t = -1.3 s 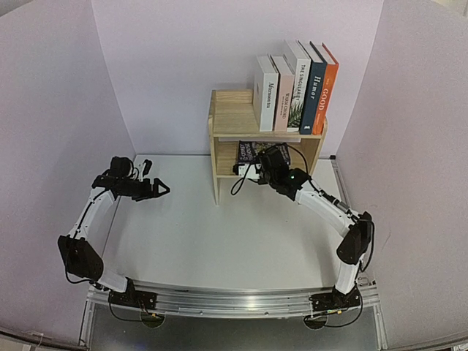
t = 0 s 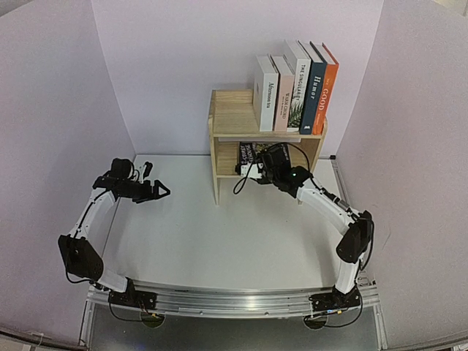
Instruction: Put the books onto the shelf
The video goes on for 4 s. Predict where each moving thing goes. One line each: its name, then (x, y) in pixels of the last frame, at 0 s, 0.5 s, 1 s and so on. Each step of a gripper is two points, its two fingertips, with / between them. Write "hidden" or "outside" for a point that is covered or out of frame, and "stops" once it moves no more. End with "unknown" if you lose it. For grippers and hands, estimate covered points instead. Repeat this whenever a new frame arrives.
left gripper: (170, 192)/(170, 193) (170, 192)/(170, 194) (170, 193)/(170, 194) (170, 193)/(170, 195) (170, 193)/(170, 195) (170, 193)/(169, 195) (163, 196)/(162, 198) (148, 204)/(146, 206) (134, 214)/(132, 215)
right gripper: (261, 165)/(261, 173) (262, 167)/(262, 174) (263, 167)/(263, 173) (263, 164)/(263, 171) (262, 162)/(262, 169) (256, 165)/(255, 175) (272, 186)/(271, 195) (314, 209)/(315, 214) (328, 219)/(331, 220)

